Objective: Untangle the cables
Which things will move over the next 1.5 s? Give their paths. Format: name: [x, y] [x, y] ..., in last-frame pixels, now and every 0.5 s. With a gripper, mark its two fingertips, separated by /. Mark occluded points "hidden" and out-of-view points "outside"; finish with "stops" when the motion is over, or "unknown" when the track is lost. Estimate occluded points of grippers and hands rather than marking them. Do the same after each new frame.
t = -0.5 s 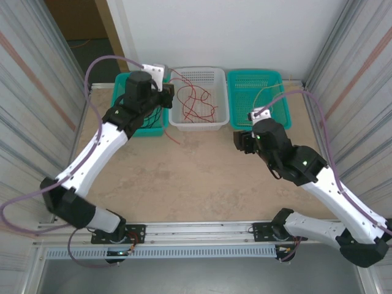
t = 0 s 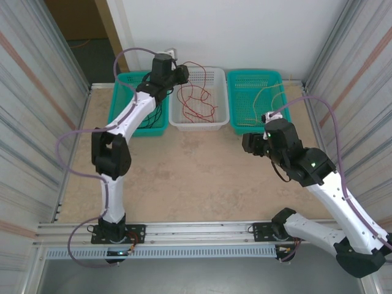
robot's left gripper: [183, 71]/[186, 70] [175, 91]/[187, 88] [110, 109]/[136, 105] [110, 147]/[132, 145]
robot's right gripper: [247, 136]/[263, 136] [250, 129]/[268, 131] [261, 131]/[285, 138] [286, 146]/[307, 156]

